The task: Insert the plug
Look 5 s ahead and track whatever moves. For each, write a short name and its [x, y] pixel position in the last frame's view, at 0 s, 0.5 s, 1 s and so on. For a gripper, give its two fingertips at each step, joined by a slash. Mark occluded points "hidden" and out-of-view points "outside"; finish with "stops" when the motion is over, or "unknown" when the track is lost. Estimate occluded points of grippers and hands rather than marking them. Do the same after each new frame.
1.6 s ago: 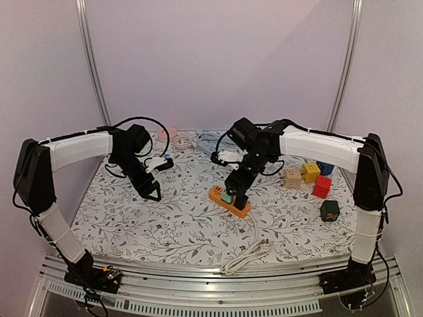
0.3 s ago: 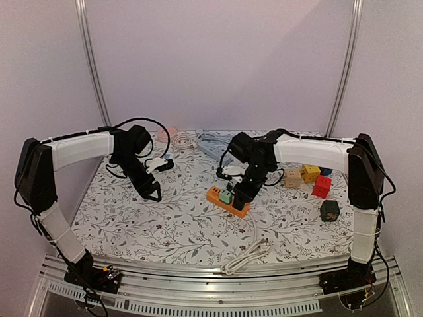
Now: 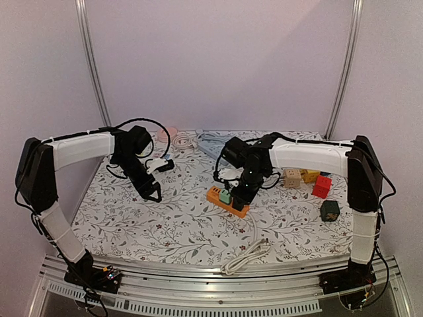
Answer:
orange power strip: [228, 201] [227, 201] [227, 201] [227, 200] [227, 200] [227, 200] [233, 195] [252, 178] [257, 169] [260, 162] [249, 172]
black plug adapter: [238, 203] [237, 203] [237, 203] [237, 202] [237, 202] [237, 202] [242, 196] [258, 180] [262, 171] [265, 163] [255, 173]
bundled white cord: [247, 256] [247, 256] [247, 255] [247, 255] [247, 255] [247, 255] [249, 251] [255, 230] [259, 217] [262, 207] [262, 216]
robot's right gripper: [239, 204]/[242, 199] [238, 203]/[241, 199] [238, 213]/[246, 202] [231, 211]/[244, 192] [232, 205]/[242, 193] [235, 202]/[239, 198] [239, 199]/[243, 194] [255, 181]/[260, 178] [263, 164]/[268, 162] [263, 161]/[268, 160] [256, 172]/[260, 170]

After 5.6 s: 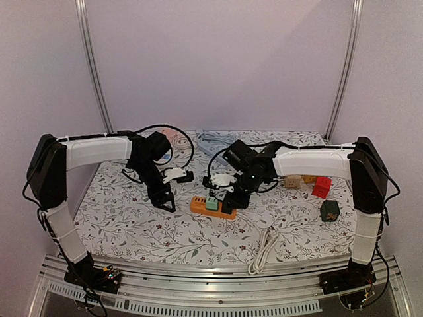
black plug adapter: [227, 207] [227, 209] [229, 207] [228, 198] [226, 179] [225, 159] [224, 146] [225, 149] [223, 165] [225, 176] [231, 183]
robot's left gripper: [170, 198]/[174, 211] [188, 195]/[190, 213] [190, 202]/[191, 220] [190, 202]/[190, 220] [183, 144]/[188, 164] [222, 144]/[221, 170] [223, 145]/[221, 168] [224, 146]/[223, 156] [220, 168]/[217, 178] [224, 179]/[219, 188] [229, 188]/[224, 196]
robot's right gripper: [226, 210]/[228, 205] [225, 213]/[226, 208] [227, 210]/[228, 204] [229, 205]/[230, 199] [246, 163]/[251, 165] [230, 146]/[233, 151] [227, 142]/[229, 147] [226, 142]/[229, 147] [256, 154]/[263, 141] [245, 212]/[240, 178] [238, 200]/[233, 173]

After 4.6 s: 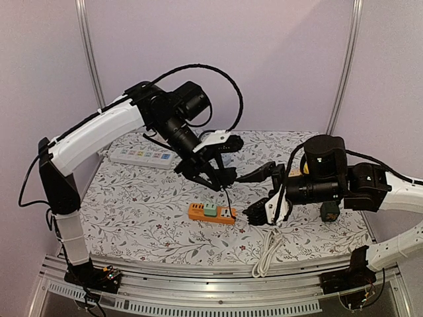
black plug adapter: [227, 176] [232, 185] [233, 187] [276, 174] [234, 204] [227, 207] [225, 209] [226, 209] stops
robot's left gripper: [225, 180]/[220, 189] [230, 189]/[225, 197] [230, 187]/[221, 204] [187, 161]/[189, 180] [176, 186]/[183, 198] [171, 188]/[179, 199] stops
robot's right gripper: [242, 212]/[236, 182] [235, 197]/[230, 175] [230, 187]/[229, 179] [273, 178]/[275, 172] [236, 209]/[238, 204] [229, 211]/[231, 206] stops

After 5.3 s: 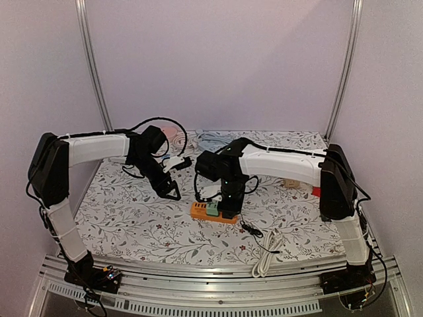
orange power strip: [214, 212] [216, 209] [228, 197] [256, 171] [258, 167] stops
black plug adapter: [229, 212] [230, 209] [240, 197] [263, 171] [265, 167] [265, 167] [265, 167] [265, 167] hidden hidden [265, 167]
light blue power strip: [215, 153] [215, 153] [215, 153] [215, 153] [215, 153] [215, 153] [215, 153] [215, 153] [202, 153] [197, 159] [199, 161]
bundled white cord: [268, 252] [268, 252] [268, 243] [269, 218] [271, 213] stops
robot's left gripper: [172, 187]/[179, 199] [172, 187]/[179, 198] [171, 185]/[178, 197] [166, 180]/[173, 192] [165, 179]/[172, 191] [165, 171]/[173, 185] [172, 135]/[185, 146] [175, 149]/[189, 154] [174, 148]/[190, 152] [186, 155]/[202, 163] [191, 165]/[197, 168]
robot's right gripper: [231, 216]/[233, 210] [231, 217]/[233, 212] [244, 200]/[247, 196] [267, 172]/[271, 169] [260, 178]/[277, 169] [252, 135]/[269, 127] [219, 128]/[234, 132] [213, 142]/[225, 148] [188, 166]/[199, 170] [192, 180]/[206, 178] [234, 158]/[259, 150]

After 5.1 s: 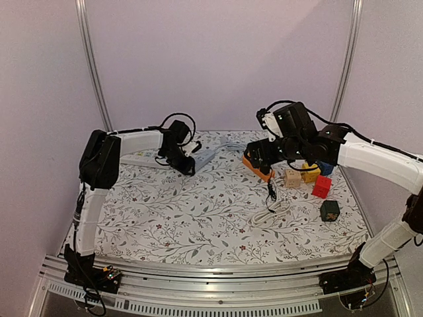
light blue power strip: [200, 161] [181, 188] [186, 210] [188, 223] stops
beige cube plug adapter: [292, 178] [292, 178] [292, 178] [292, 178] [292, 178] [292, 178] [292, 178] [294, 179] [257, 150] [226, 143] [212, 145]
robot's left gripper: [185, 171]/[192, 175] [160, 198]/[165, 204] [159, 221]/[159, 230] [171, 218]/[168, 235] [156, 191]/[158, 209] [155, 192]/[157, 209] [155, 191]/[157, 208] [155, 188]/[158, 204] [150, 151]/[154, 171] [153, 152]/[152, 194] [192, 129]/[199, 169]
robot's right gripper: [245, 154]/[270, 147] [258, 150]/[283, 143] [278, 144]/[305, 141] [322, 167]/[347, 173] [309, 174]/[328, 177] [285, 170]/[301, 172] [286, 177]/[301, 177] [289, 177]/[302, 176] [267, 137]/[280, 135] [222, 150]/[236, 143] [210, 149]/[224, 143]

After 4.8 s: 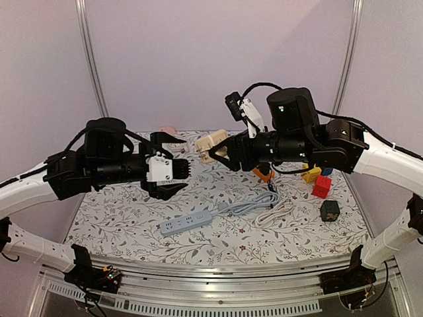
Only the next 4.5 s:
light blue power strip: [186, 223] [186, 223] [186, 223] [186, 223] [186, 223] [186, 223] [186, 223] [186, 223] [187, 223] [203, 229]
beige cube plug adapter: [212, 146] [211, 145] [211, 143] [206, 147] [203, 159] [203, 157] [219, 138] [240, 145] [256, 168] [264, 180]
robot's left gripper: [185, 143]/[187, 183] [196, 123]/[203, 162] [202, 136]/[205, 155] [199, 136]/[203, 159] [194, 150]/[190, 176] [196, 148]/[191, 173] [175, 138]/[179, 174] [155, 204]/[158, 227] [171, 215]/[174, 234] [188, 231]/[190, 241]
robot's right gripper: [212, 152]/[226, 145] [206, 151]/[221, 145] [205, 150]/[219, 144] [204, 160]/[224, 142] [221, 190]/[223, 148] [208, 172]/[206, 151] [213, 149]/[222, 138] [251, 161]/[266, 157] [258, 175]/[273, 170] [260, 180]/[276, 175]

